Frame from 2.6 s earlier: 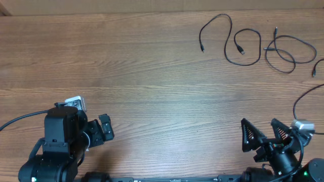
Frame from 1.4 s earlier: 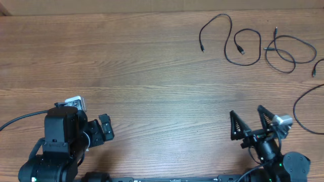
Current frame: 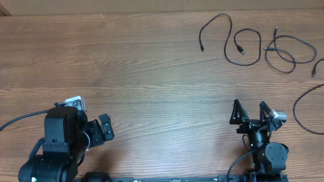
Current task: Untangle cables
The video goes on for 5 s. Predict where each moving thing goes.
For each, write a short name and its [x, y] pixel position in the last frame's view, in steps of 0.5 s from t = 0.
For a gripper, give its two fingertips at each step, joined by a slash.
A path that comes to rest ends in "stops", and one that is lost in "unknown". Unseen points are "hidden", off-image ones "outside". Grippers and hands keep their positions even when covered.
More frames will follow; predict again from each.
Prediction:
robot's left gripper: [79, 127]/[109, 119] [79, 127]/[109, 119] [79, 127]/[109, 119] [79, 127]/[109, 119] [79, 127]/[109, 119] [79, 127]/[109, 119] [79, 127]/[109, 119] [79, 127]/[109, 119] [79, 127]/[109, 119] [79, 128]/[108, 119] [69, 137]/[100, 127]

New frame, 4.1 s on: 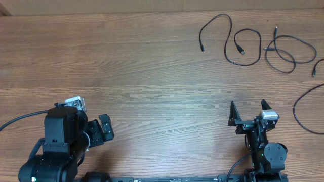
robot's left gripper: [79, 127]/[109, 119] [78, 128]/[108, 120] [67, 140]/[98, 130] [63, 155]/[95, 147] [65, 167]/[96, 158] [64, 174]/[95, 167] [57, 164]/[90, 158] [64, 112]/[94, 107] [84, 107]/[110, 104] [85, 108]/[112, 106] [85, 108]/[112, 106]

